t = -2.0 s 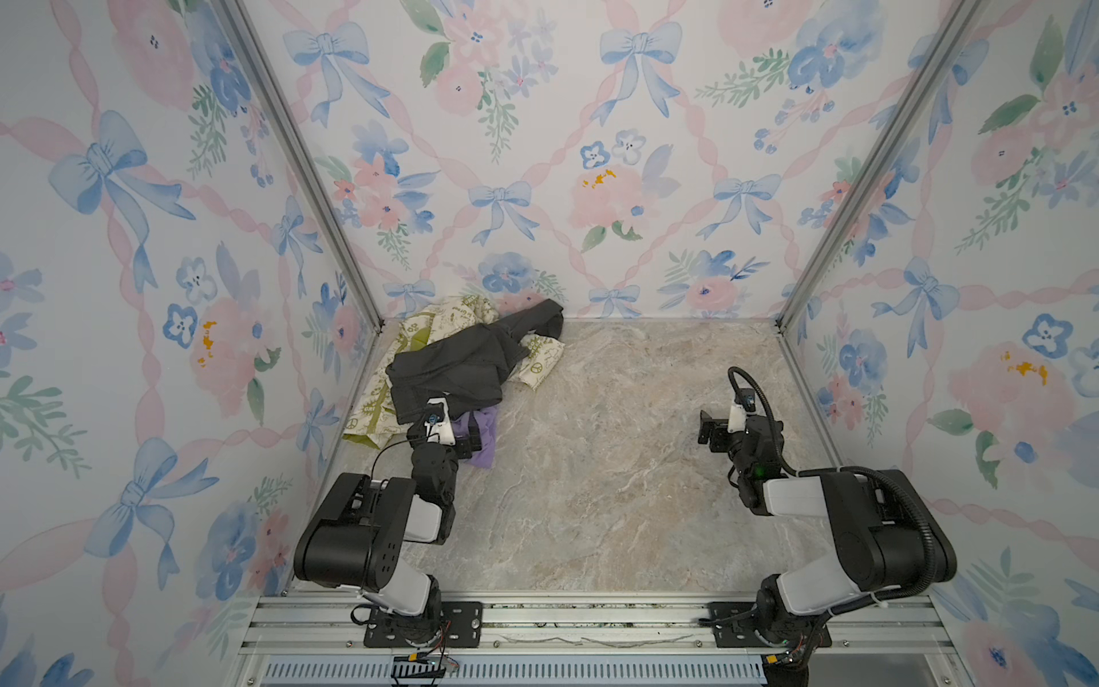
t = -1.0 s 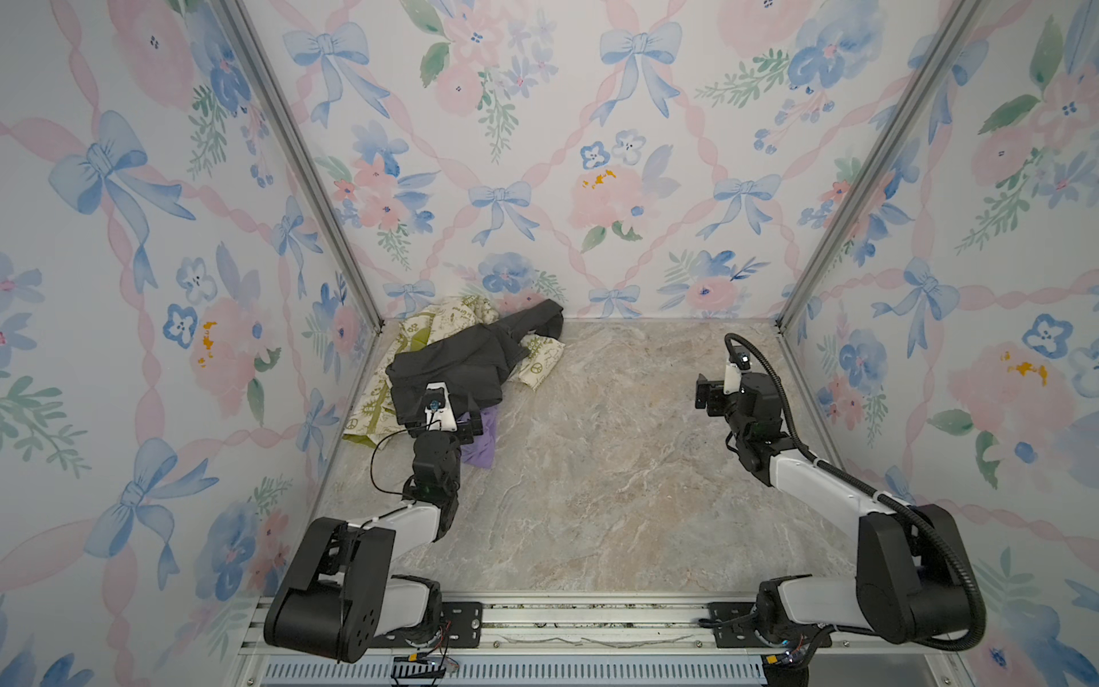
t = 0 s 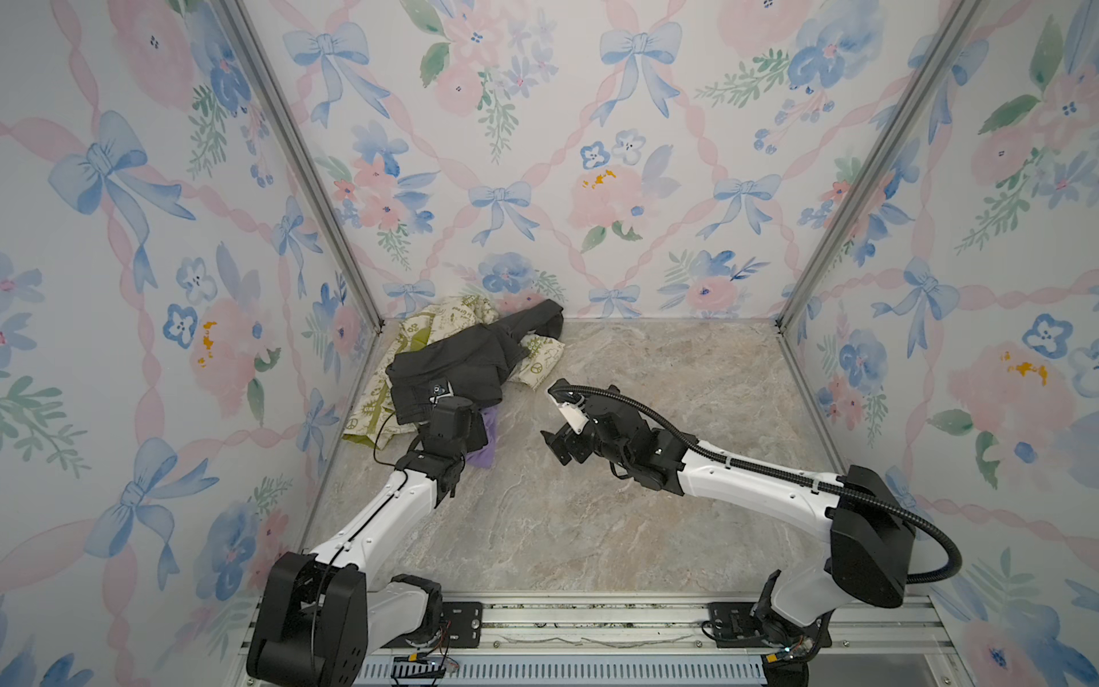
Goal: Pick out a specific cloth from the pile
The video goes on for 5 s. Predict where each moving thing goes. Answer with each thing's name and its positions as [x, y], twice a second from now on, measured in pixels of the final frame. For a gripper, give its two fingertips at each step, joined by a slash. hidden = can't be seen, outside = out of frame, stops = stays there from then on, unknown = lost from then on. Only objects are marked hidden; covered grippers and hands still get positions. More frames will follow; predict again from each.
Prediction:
purple cloth: [462, 417] [462, 417] [464, 417] [467, 404] [470, 385] [475, 372] [497, 382] [499, 399] [504, 400] [507, 399] [511, 394]
robot's left gripper: [439, 427]/[475, 419] [466, 436]/[485, 432] [482, 423]/[483, 423] [482, 384]/[484, 383] [459, 335]/[461, 335] [459, 273]/[461, 272] [473, 263]/[475, 262] [503, 318]/[505, 317] [513, 318]/[515, 318] [519, 319]/[520, 319] [513, 309]/[528, 305]
robot's right gripper: [543, 433]/[574, 399] [515, 458]/[544, 420] [513, 464]/[539, 426] [514, 466]/[541, 428] [513, 458]/[542, 421] [514, 439]/[544, 404] [534, 404]/[570, 370] [534, 356]/[571, 331] [515, 351]/[542, 335] [524, 337]/[525, 337] [532, 328]/[533, 328]

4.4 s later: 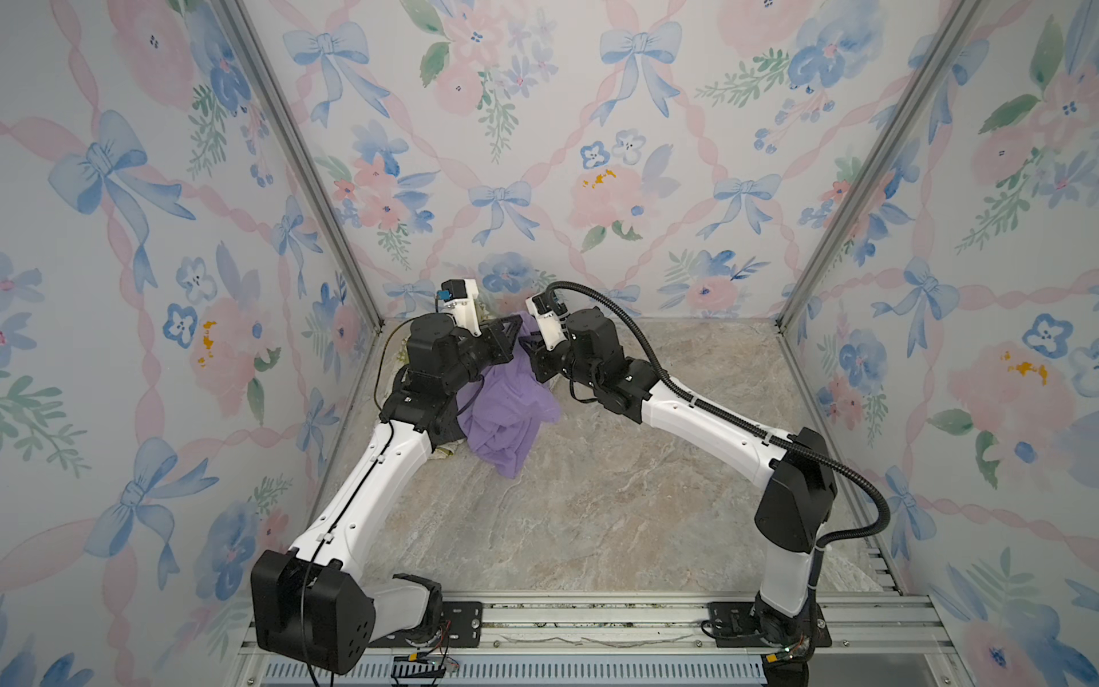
purple cloth: [507, 400] [511, 395] [553, 361] [642, 313] [726, 319] [733, 368] [719, 385] [709, 388] stops
robot's left gripper: [519, 320]/[520, 319] [517, 314]/[524, 312] [500, 295]/[531, 288] [490, 291]/[528, 285] [487, 291]/[526, 285] [485, 293]/[525, 286] [476, 295]/[517, 288] [449, 306]/[491, 293] [430, 332]/[473, 314] [412, 405]/[458, 393] [413, 420]/[457, 410]
robot's right gripper: [520, 339]/[527, 335] [528, 331]/[529, 331] [573, 267]/[574, 266] [675, 188]/[676, 187] [786, 199]/[787, 199] [781, 305]/[782, 306] [738, 381]/[745, 384] [720, 382]/[748, 394] [773, 336]/[818, 357] [737, 404]/[784, 411] [720, 425]/[764, 429]

